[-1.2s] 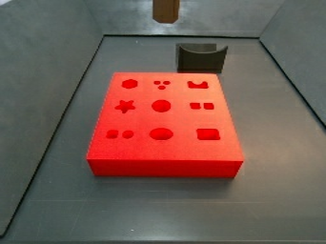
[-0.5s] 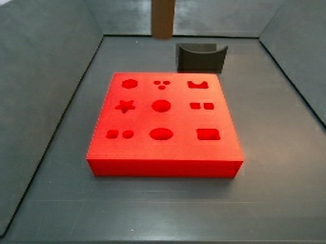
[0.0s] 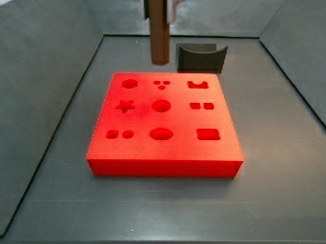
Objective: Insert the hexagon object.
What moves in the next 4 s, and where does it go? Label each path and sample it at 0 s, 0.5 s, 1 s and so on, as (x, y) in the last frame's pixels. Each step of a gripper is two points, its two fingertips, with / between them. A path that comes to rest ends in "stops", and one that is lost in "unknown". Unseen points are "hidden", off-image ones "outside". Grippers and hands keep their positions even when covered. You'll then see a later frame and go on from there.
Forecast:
brown hexagonal peg: (159, 29) (147, 36) (135, 44) (128, 56) (123, 62) (120, 64) (122, 69) (125, 74) (128, 79)
gripper: (170, 20)/(147, 18) (151, 34)/(134, 30) (143, 37)/(128, 34) (134, 52)/(120, 48) (129, 57)/(116, 52) (125, 61)/(113, 56) (129, 68)/(117, 62) (133, 79)/(122, 72) (134, 80)/(123, 73)

